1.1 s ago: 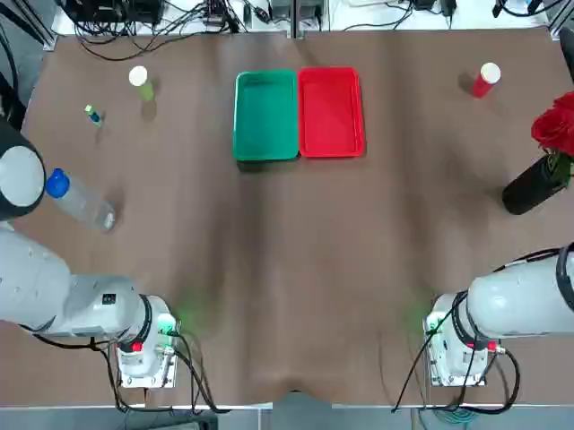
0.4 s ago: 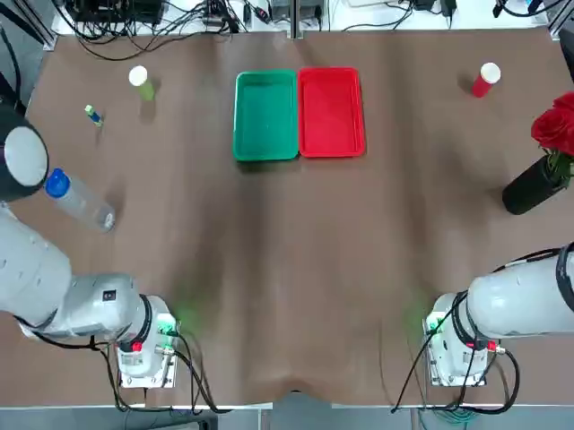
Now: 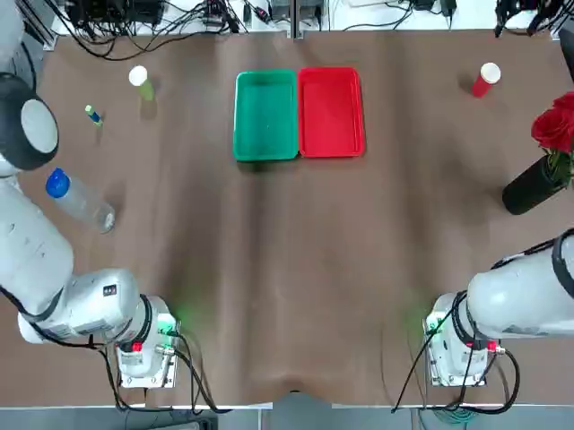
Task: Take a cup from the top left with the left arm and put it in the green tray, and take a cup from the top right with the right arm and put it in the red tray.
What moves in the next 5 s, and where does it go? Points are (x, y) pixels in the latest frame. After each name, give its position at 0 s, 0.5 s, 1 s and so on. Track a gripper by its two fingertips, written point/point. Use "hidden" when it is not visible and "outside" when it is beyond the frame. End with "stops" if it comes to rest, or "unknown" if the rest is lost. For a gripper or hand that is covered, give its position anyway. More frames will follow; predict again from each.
green cup: (141, 82) (141, 82) (141, 82) (141, 82) (141, 82) (137, 76) (178, 77) (220, 78) (251, 102) (255, 107) (257, 109)
red cup: (486, 80) (486, 80) (486, 80) (486, 80) (486, 80) (484, 80) (475, 77) (466, 75) (436, 52) (386, 62) (346, 86)
left gripper: outside (109, 61)/(136, 57) (124, 81)/(149, 77) (128, 81)/(152, 77) (131, 84)/(150, 82) (128, 74)/(146, 73) (169, 71)/(188, 71) (210, 69)/(229, 69) (241, 90)/(261, 92) (245, 100)/(265, 101) (245, 105)/(268, 104)
right gripper: (497, 36)/(529, 34) (485, 54)/(513, 54) (469, 63)/(493, 60) (469, 73)/(492, 69) (466, 77)/(487, 74) (469, 78)/(487, 73) (464, 72)/(481, 68) (459, 66)/(476, 63) (431, 39)/(448, 39) (381, 48)/(398, 47) (340, 73)/(357, 73)

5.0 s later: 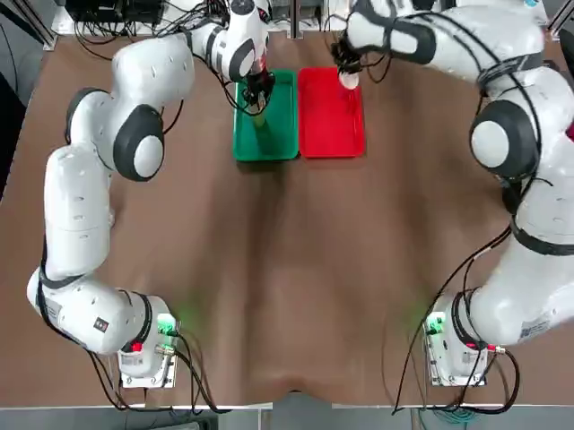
red cup: (346, 86) (339, 101) (335, 104) stops
left gripper: (245, 105)/(268, 104) (239, 78)/(267, 63) outside outside outside outside outside outside outside outside outside
right gripper: (340, 73)/(357, 73) (332, 90)/(350, 90) (328, 94)/(345, 95) (322, 93)/(341, 99) (328, 73)/(353, 85) (383, 25)/(405, 42) (452, 6)/(470, 19) (484, 0)/(500, 6) outside outside outside

